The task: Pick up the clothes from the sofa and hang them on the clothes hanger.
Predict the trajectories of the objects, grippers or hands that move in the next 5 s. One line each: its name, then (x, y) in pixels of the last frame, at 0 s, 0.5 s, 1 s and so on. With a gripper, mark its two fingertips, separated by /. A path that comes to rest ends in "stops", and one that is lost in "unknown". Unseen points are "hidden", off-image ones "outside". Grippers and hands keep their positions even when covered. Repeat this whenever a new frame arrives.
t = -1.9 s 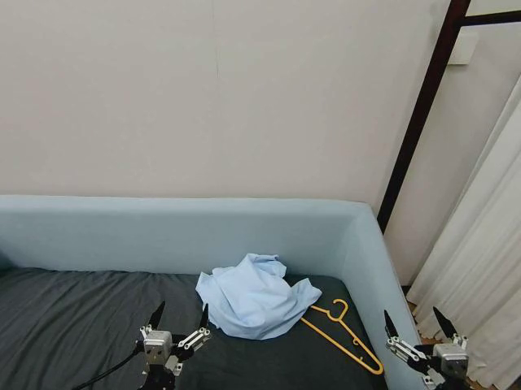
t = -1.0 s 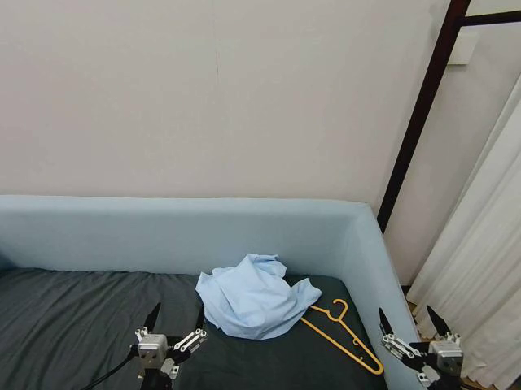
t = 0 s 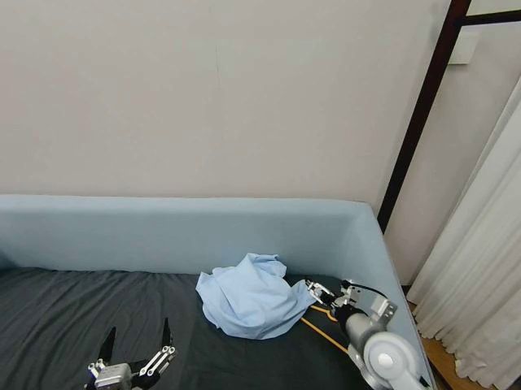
light blue shirt: (254, 297) (254, 297) (254, 297) (254, 297) (254, 297) (252, 296) (248, 279) (249, 260) (275, 260) (286, 281) (266, 308)
robot's left gripper: (115, 330)/(162, 320) (95, 336)/(146, 324) (87, 340)/(141, 328) (75, 342)/(131, 329) (72, 345)/(128, 331) (76, 344)/(131, 331) (78, 340)/(131, 325) (76, 336)/(128, 322) (75, 334)/(127, 320) (89, 332)/(139, 319) (82, 339)/(133, 326)
robot's right gripper: (328, 292)/(306, 279) (312, 298)/(293, 282) (302, 300)/(283, 285) (298, 306)/(280, 292) (290, 302)/(279, 293) (286, 294)/(285, 293) (282, 247)/(282, 247) (267, 194)/(267, 194) (289, 148)/(289, 148) (310, 150)/(310, 150) (246, 236)/(245, 236)

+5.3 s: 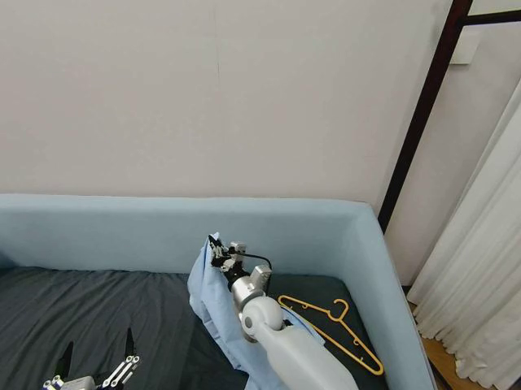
light blue shirt: (247, 323) (247, 328) (245, 330) (242, 331) (240, 331) (240, 331) (240, 331) (241, 331) (274, 324) (307, 317) (340, 310)
robot's left gripper: (75, 343)/(127, 329) (75, 348)/(126, 334) (80, 345)/(131, 332) (98, 336)/(146, 325) (100, 338)/(147, 327) (92, 341)/(140, 329) (95, 340)/(143, 328) (95, 338)/(143, 327) (101, 332)/(147, 322) (108, 329)/(153, 320) (107, 332)/(152, 323)
robot's right gripper: (219, 238)/(219, 238) (203, 275)/(197, 275) (235, 299)/(213, 300) (317, 314)/(290, 306) (326, 343)/(301, 336) (327, 340)/(304, 336) (317, 337)/(307, 336) (308, 324)/(308, 324) (317, 242)/(317, 242) (378, 147)/(378, 147) (331, 223)/(331, 223)

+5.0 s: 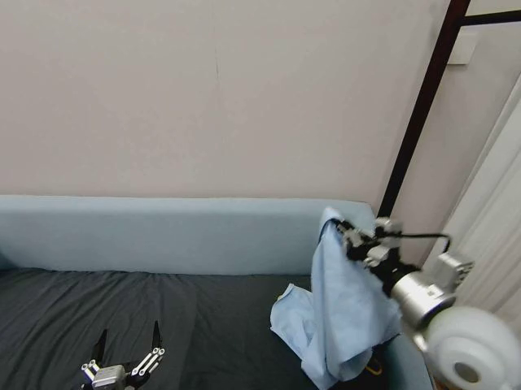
light blue shirt: (340, 310) (305, 339) (306, 344) (298, 348) (296, 347) (294, 347) (292, 347) (292, 347) (292, 347) (290, 346) (272, 341)
robot's left gripper: (107, 332)/(152, 323) (115, 330)/(157, 326) (119, 340)/(159, 336) (131, 348)/(168, 346) (154, 372)/(186, 365) (183, 368)/(208, 367) (199, 372)/(223, 370) (202, 373)/(223, 368) (207, 371)/(218, 369) (209, 368)/(209, 368) (185, 325)/(186, 325)
robot's right gripper: (331, 223)/(331, 223) (266, 270)/(266, 270) (230, 306)/(230, 306) (215, 331)/(201, 336) (249, 303)/(222, 312) (279, 287)/(253, 291) (293, 293)/(267, 295) (294, 294)/(267, 296) (294, 297)/(268, 299) (296, 299)/(269, 301) (301, 296)/(275, 296)

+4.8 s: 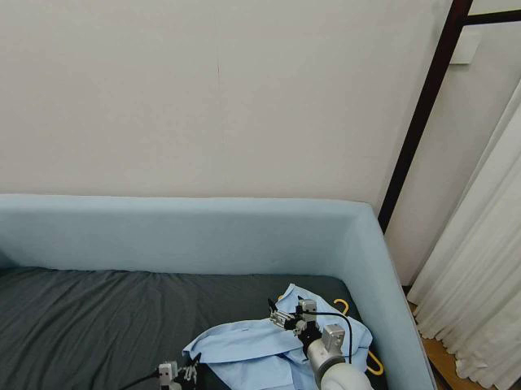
light blue shirt: (289, 346) (246, 333) (209, 278) (185, 276) (192, 335) (203, 348) stops
robot's left gripper: (196, 351)/(196, 351) (183, 262)/(183, 262) (162, 179)/(162, 179) (156, 166)/(156, 166) (166, 269)/(166, 269) (151, 338)/(151, 338) (144, 359)/(144, 359) (134, 348)/(134, 349) stops
robot's right gripper: (298, 298)/(271, 299) (303, 293)/(276, 293) (296, 292)/(270, 291) (291, 291)/(265, 290) (280, 296)/(255, 294) (268, 317)/(241, 321) (236, 320)/(210, 330) (224, 341)/(197, 351) (212, 368)/(183, 379) (206, 375)/(176, 385) (210, 373)/(181, 382)

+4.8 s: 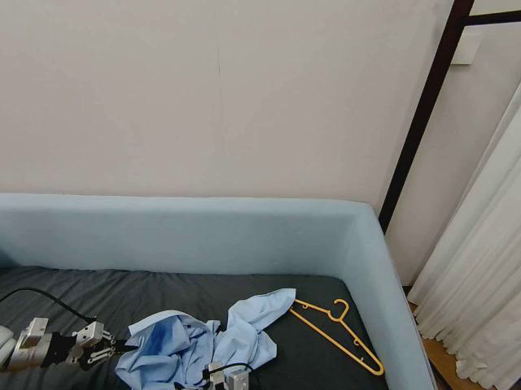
robot's right gripper: (206, 375)/(177, 384) (219, 362)/(191, 375) (221, 374)/(193, 388) (207, 370)/(179, 384) (209, 373)/(179, 386) (204, 375)/(174, 386) (204, 376)/(184, 382) (208, 377)/(179, 386) (201, 375)/(175, 382) (194, 374)/(183, 378) (193, 368)/(192, 368)

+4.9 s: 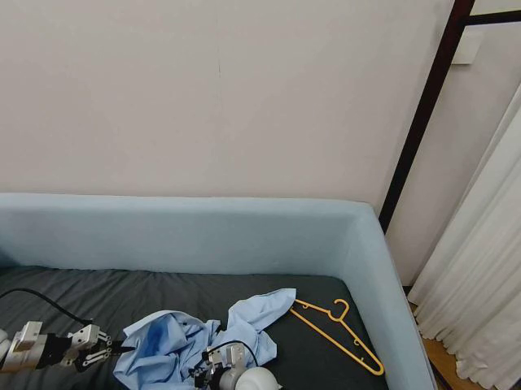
light blue shirt: (199, 347) (207, 324) (216, 290) (226, 221) (231, 247) (248, 258) (253, 279) (255, 304) (258, 330) (258, 336) (258, 338)
robot's left gripper: (131, 347)/(131, 347) (146, 323)/(146, 323) (154, 236)/(154, 237) (137, 130)/(137, 130) (134, 106)/(134, 106) (162, 129)/(162, 130) (163, 131)/(163, 131) (202, 257)/(202, 258) (218, 274)/(218, 274) (212, 272)/(212, 273) (211, 271)/(211, 271)
robot's right gripper: (192, 370)/(191, 371) (200, 336)/(200, 336) (244, 223)/(244, 223) (300, 148)/(300, 148) (326, 176)/(326, 176) (355, 192)/(355, 192) (380, 177)/(379, 177) (324, 276)/(324, 276) (287, 296)/(287, 297) (304, 293)/(293, 295) (346, 315)/(322, 320)

